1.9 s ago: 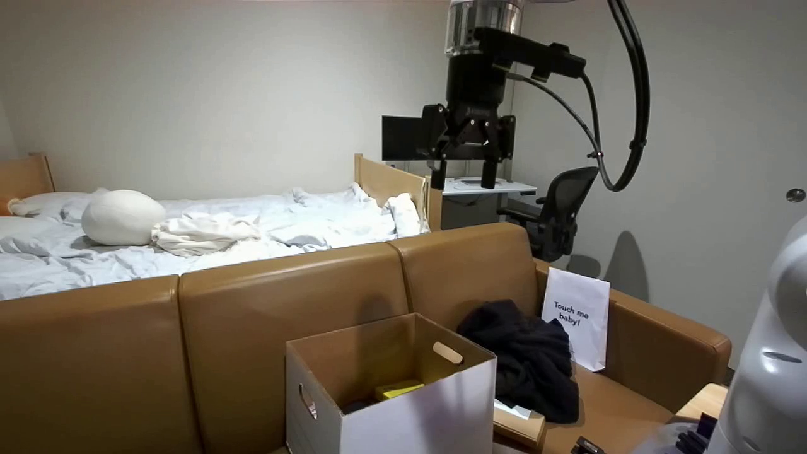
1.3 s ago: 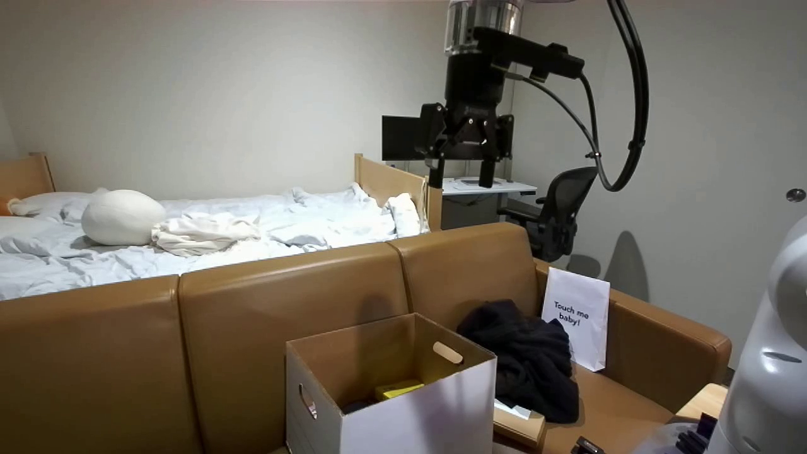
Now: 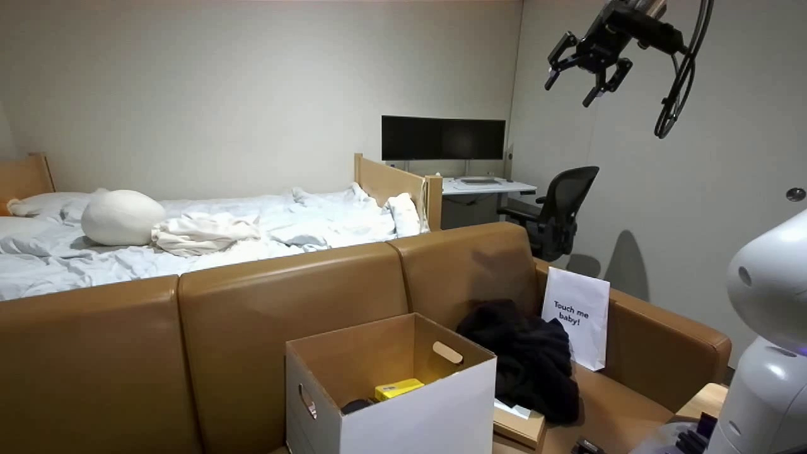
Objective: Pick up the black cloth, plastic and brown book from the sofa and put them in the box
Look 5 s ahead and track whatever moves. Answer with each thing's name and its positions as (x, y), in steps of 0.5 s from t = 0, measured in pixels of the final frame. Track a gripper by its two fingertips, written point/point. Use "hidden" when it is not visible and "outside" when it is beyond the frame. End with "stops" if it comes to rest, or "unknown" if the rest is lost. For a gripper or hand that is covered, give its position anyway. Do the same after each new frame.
gripper: (583, 106)/(548, 91) (579, 112)/(544, 98) (547, 150)/(514, 137) (533, 212)/(504, 203) (535, 225)/(506, 217) (508, 268)/(481, 260) (504, 316)/(481, 307) (507, 330)/(486, 324) (485, 320)/(476, 315) (491, 314)/(490, 314) (509, 274)/(507, 274)

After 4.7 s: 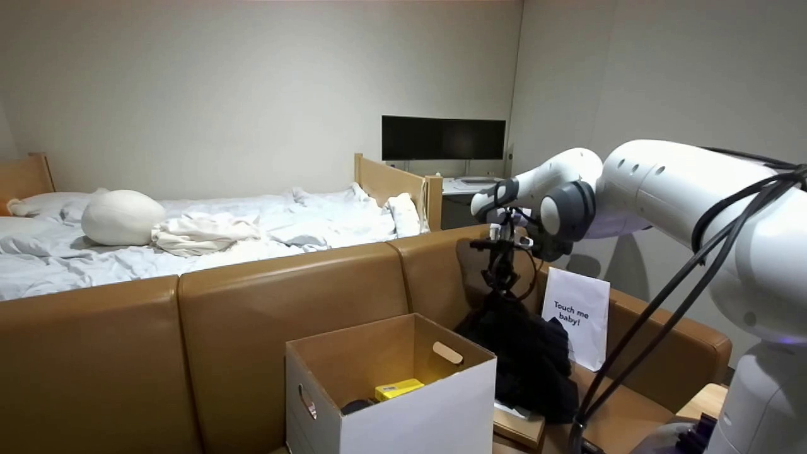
black cloth: (520, 357) (520, 348) (521, 339) (522, 328) (518, 295) (505, 241) (493, 224) (482, 209) (466, 197) (424, 196) (381, 196)
gripper: (500, 301)/(498, 301) (513, 262)/(511, 262) (527, 243)/(526, 243) (517, 242)/(516, 242) (506, 194)/(505, 194) (505, 149)/(504, 149) (493, 117)/(492, 117) (493, 105)/(491, 104) (449, 89)/(448, 88) (394, 73)/(392, 72) (372, 35)/(370, 33)

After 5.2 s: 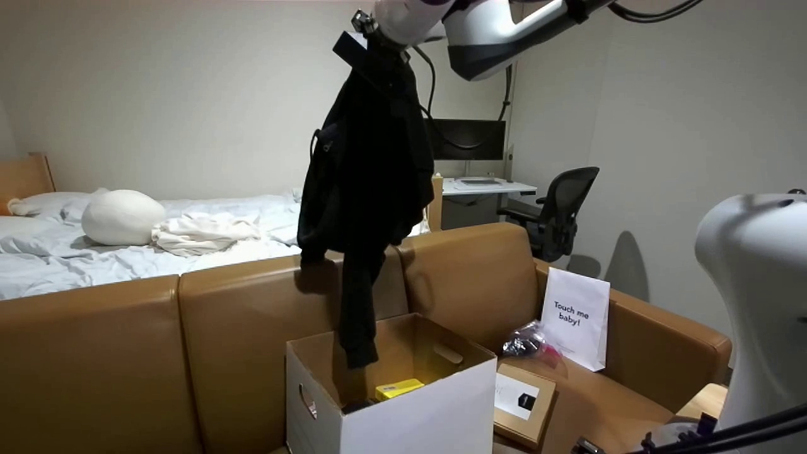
black cloth: (364, 195) (389, 247) (399, 293) (390, 315) (391, 326) (392, 337) (393, 349) (393, 353) stops
gripper: (373, 51)/(371, 49) (399, 138)/(397, 136) (402, 189)/(400, 188) (395, 186)/(393, 185) (394, 250)/(391, 249) (395, 275)/(393, 274) (381, 293)/(379, 292) (393, 286)/(383, 283) (400, 284)/(373, 278) (430, 232)/(398, 222) (494, 193)/(468, 179)

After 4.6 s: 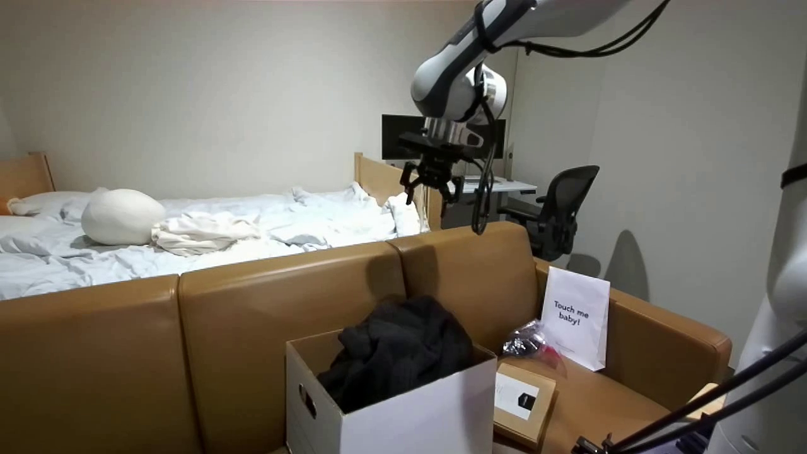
gripper: (441, 218)/(410, 207) (511, 194)/(485, 179) (544, 210)/(524, 193) (540, 218)/(519, 203) (539, 266)/(519, 256) (555, 309)/(538, 300) (554, 312)/(536, 303) (550, 361)/(534, 351) (542, 342)/(529, 325) (546, 324)/(538, 302) (548, 333)/(541, 312)

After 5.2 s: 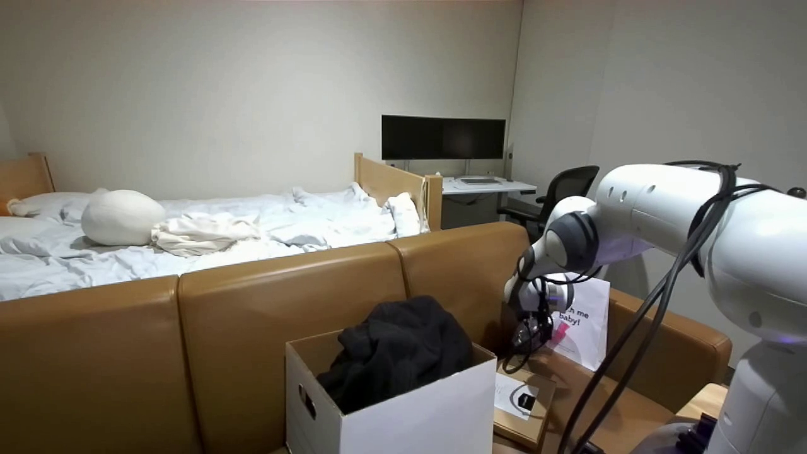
clear plastic bag with dark contents: (537, 335) (538, 334) (538, 334) (542, 332) (547, 325) (552, 315) (554, 307) (537, 279) (507, 237) (504, 237) (514, 250)
gripper: (543, 341)/(535, 322) (548, 330)/(544, 319) (546, 327)/(546, 325) (549, 328)/(548, 328) (553, 313)/(553, 313) (559, 298)/(558, 298) (561, 295)/(561, 295) (544, 258)/(544, 258) (514, 209)/(513, 208) (507, 204)/(507, 204) (529, 222)/(528, 222)

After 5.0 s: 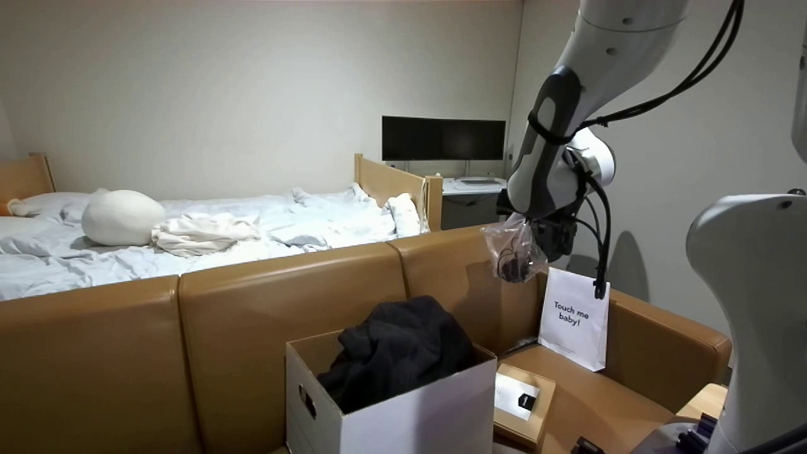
clear plastic bag with dark contents: (514, 250) (498, 279) (440, 298) (419, 314) (409, 326) (409, 332) (393, 347) (383, 359) (376, 367) (370, 375) (366, 381)
gripper: (529, 222)/(528, 222) (501, 249)/(500, 249) (450, 264)/(449, 264) (416, 282)/(416, 282) (401, 294)/(400, 294) (400, 305)/(400, 304) (372, 338)/(372, 338) (366, 351)/(365, 352) (351, 392)/(350, 392) (345, 386)/(337, 393) (345, 373)/(321, 387)

